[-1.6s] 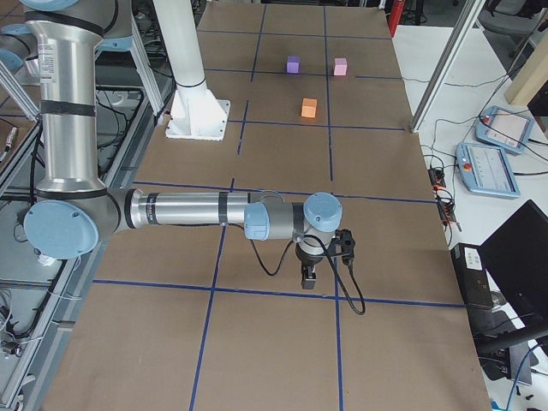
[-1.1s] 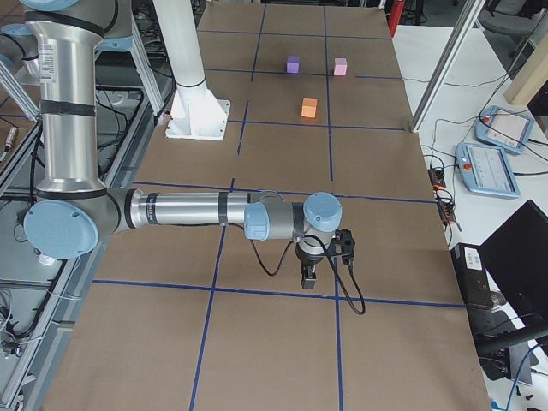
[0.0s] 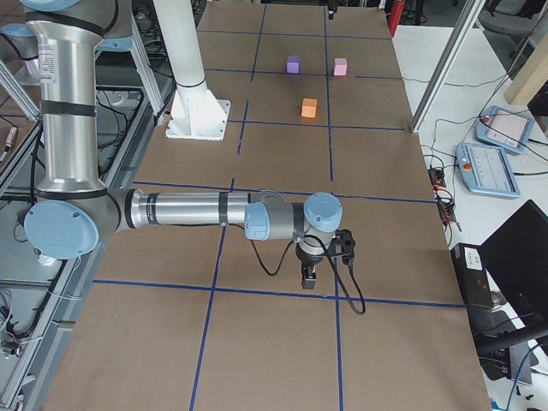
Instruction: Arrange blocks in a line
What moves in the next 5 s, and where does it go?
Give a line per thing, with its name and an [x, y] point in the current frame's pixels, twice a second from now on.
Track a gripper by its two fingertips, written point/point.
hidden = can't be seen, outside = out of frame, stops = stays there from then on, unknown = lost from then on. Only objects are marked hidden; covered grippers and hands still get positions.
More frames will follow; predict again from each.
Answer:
orange block: [309, 108] [309, 108] [309, 108] [309, 108] [309, 108] [309, 108] [309, 108] [309, 96] [309, 81] [309, 66] [312, 61]
robot's left gripper: [329, 16]/[326, 22] [321, 45]/[316, 53] [311, 65]/[307, 74] [307, 84]/[305, 94] [305, 93]/[303, 105] [306, 99]/[304, 110] [304, 103]/[302, 115] [305, 102]/[304, 109] [300, 77]/[300, 83] [303, 63]/[303, 69] [311, 58]/[311, 64]

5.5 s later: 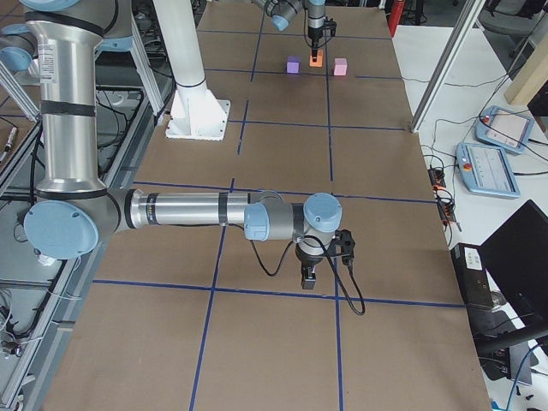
robot's left gripper: [309, 59]/[309, 64] [308, 61]/[307, 66] [308, 62]/[307, 67] [308, 59]/[307, 68] [309, 56]/[308, 65] [321, 33]/[320, 41] [321, 9]/[321, 16] [313, 2]/[312, 9] outside/[308, 2] outside/[300, 0] outside/[298, 0]

